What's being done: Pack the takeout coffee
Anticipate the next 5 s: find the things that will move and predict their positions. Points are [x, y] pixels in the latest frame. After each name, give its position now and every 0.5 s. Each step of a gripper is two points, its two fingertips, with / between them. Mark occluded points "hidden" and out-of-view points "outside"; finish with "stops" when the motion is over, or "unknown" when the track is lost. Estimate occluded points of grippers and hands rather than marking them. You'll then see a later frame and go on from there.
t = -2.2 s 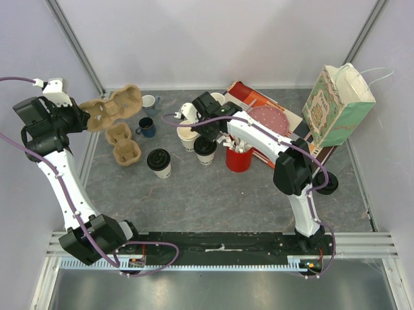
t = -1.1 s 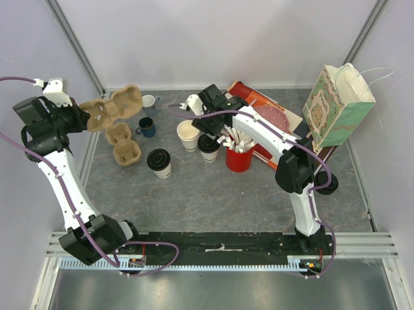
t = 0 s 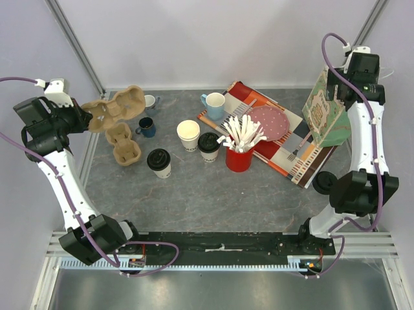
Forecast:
green printed paper bag: [338, 107] [338, 107] [314, 73] [290, 38] [262, 87] [234, 138] [206, 188] stops
brown cardboard cup carrier: [114, 109] [115, 110] [115, 110] [116, 110] [119, 110] [123, 109] [127, 109] [140, 118] [154, 126] [167, 135] [172, 143]
robot's left gripper: [90, 115]/[90, 115] [91, 115]/[91, 115] [91, 115]/[91, 115] [92, 115]/[92, 115] [91, 115]/[91, 115] [91, 115]/[91, 115] [99, 113]/[99, 113] [123, 113]/[123, 113] [129, 112]/[129, 112] [146, 128]/[146, 128] [151, 136]/[151, 136]
robot's right gripper: [334, 94]/[362, 94] [332, 99]/[338, 98] [344, 83]/[344, 83] [297, 63]/[297, 63] [230, 144]/[230, 144] [206, 192]/[206, 192] [212, 197]/[212, 197] [214, 209]/[210, 182] [208, 200]/[206, 168] [191, 131]/[200, 116] [194, 135]/[198, 123]

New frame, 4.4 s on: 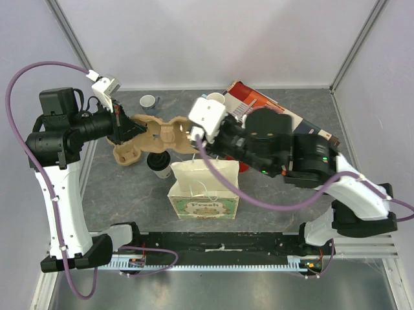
brown cardboard cup carrier: [167, 134] [172, 142] [175, 147] [175, 147] [180, 147] [196, 147] [209, 149] [208, 164] [206, 172] stops
robot's left gripper: [146, 128]/[146, 128] [151, 135]/[151, 135] [154, 138]/[154, 138] [155, 139]/[155, 139] [155, 138]/[155, 138] [151, 133]/[164, 151] [168, 158]/[168, 175] [183, 170]/[176, 186] [177, 175]/[176, 178] [175, 177]/[175, 177] [171, 176]/[171, 176]
robot's right gripper: [192, 131]/[201, 115] [194, 135]/[198, 123] [193, 141]/[195, 132] [194, 142]/[195, 134] [195, 136]/[195, 136] [226, 124]/[226, 124] [229, 142]/[229, 142] [224, 153]/[224, 153] [219, 160]/[219, 160] [220, 164]/[220, 164] [226, 161]/[226, 161]

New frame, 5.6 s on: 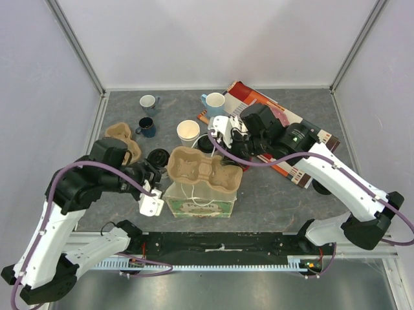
green printed paper bag: [201, 190] [202, 190] [200, 190] [201, 190] [194, 196] [192, 201] [186, 200] [184, 200] stops
brown cardboard cup carrier: [204, 170] [202, 172] [199, 172] [200, 171] [198, 170] [197, 176] [187, 183] [185, 185] [179, 186] [173, 188] [179, 191]
robot's left gripper: [167, 170]/[163, 184] [184, 171]/[179, 187] [192, 196]/[185, 203] [186, 192]/[186, 192] [185, 199]/[185, 199] [182, 188]/[173, 206] [161, 187]/[157, 206] [162, 203]/[159, 211] [161, 207]/[161, 207] stops
robot's right gripper: [221, 162]/[221, 162] [217, 165]/[217, 165] [216, 164]/[216, 164] [216, 164]/[216, 164] [218, 162]/[218, 162] [214, 168]/[214, 168] [204, 175]/[204, 175] [204, 174]/[204, 174] [195, 176]/[195, 176] [186, 176]/[186, 176] [196, 187]/[196, 187]

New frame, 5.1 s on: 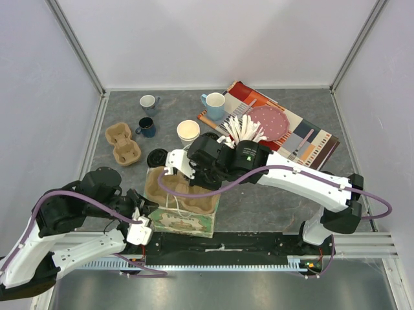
green printed paper bag: [182, 203] [180, 211] [186, 212] [184, 213] [183, 215] [188, 217] [193, 219] [193, 216] [190, 209] [192, 205] [201, 199]
brown cardboard cup carrier: [181, 192] [181, 197] [187, 205] [186, 202] [185, 202] [189, 206] [193, 210] [194, 212] [191, 213] [194, 211] [202, 204]
robot's left gripper: [160, 206]/[160, 206] [158, 204]/[158, 204] [157, 200]/[157, 201] [159, 177]/[160, 192] [166, 157]/[174, 175] [173, 162]/[179, 177] [179, 181]/[179, 193] [178, 186]/[178, 186] [180, 184]/[180, 184] [181, 182]/[181, 182] [184, 177]/[184, 177]
robot's right gripper: [202, 182]/[202, 182] [200, 187]/[200, 187] [204, 196]/[204, 196] [201, 196]/[201, 196] [203, 192]/[203, 192] [209, 197]/[209, 197] [210, 198]/[210, 198] [208, 202]/[208, 202] [207, 204]/[207, 203] [203, 206]/[206, 188] [204, 203]/[210, 178]

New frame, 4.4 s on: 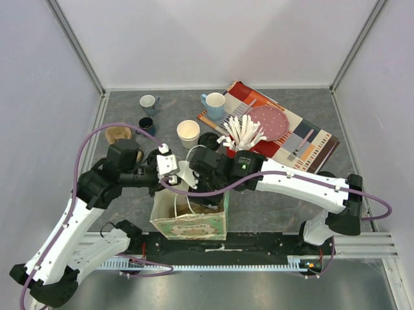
green printed paper bag: [191, 205] [199, 200] [209, 195] [211, 194] [212, 191] [211, 187] [209, 184] stops
brown cardboard cup carrier: [193, 211] [201, 206] [209, 193] [210, 190] [211, 188] [210, 189] [209, 186] stops
robot's left gripper: [181, 182]/[181, 182] [183, 179]/[183, 179] [189, 179]/[189, 179] [194, 180]/[194, 180] [195, 178]/[195, 178] [192, 168]/[194, 181] [188, 154]/[194, 177] [178, 143]/[188, 165] [162, 125]/[170, 137] [160, 122]/[160, 136] [159, 134]/[155, 146]
robot's right gripper: [203, 206]/[206, 191] [204, 204]/[209, 179] [204, 183]/[216, 156] [211, 169]/[227, 144] [215, 163]/[232, 138] [212, 164]/[228, 139] [206, 162]/[222, 136] [208, 147]/[225, 122] [219, 99]/[237, 80] [218, 99]/[234, 87] [217, 107]/[234, 102]

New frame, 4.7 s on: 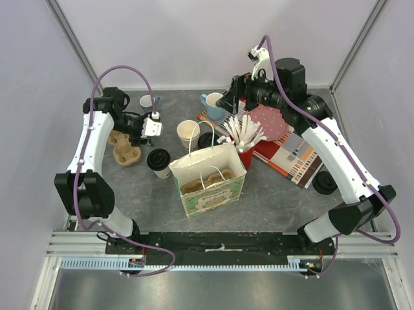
white coffee cup with black lid: [160, 163] [160, 163] [160, 163] [160, 163] [160, 163] [160, 163] [160, 162] [161, 154] [166, 127] [179, 115] [199, 137]
robot's left gripper: [157, 130]/[155, 145] [166, 140]/[162, 150] [165, 145]/[162, 152] [168, 147]/[165, 152] [163, 143]/[161, 149] [164, 147]/[161, 152] [163, 152]/[163, 152] [163, 137]/[163, 137] [154, 101]/[154, 101] [160, 101]/[160, 101] [193, 123]/[193, 123]
robot's right gripper: [218, 102]/[235, 95] [216, 108]/[233, 104] [216, 109]/[233, 105] [217, 110]/[234, 105] [216, 111]/[233, 106] [216, 110]/[233, 106] [216, 110]/[233, 106] [215, 95]/[233, 92] [213, 81]/[230, 79] [225, 91]/[243, 90] [238, 122]/[254, 118]

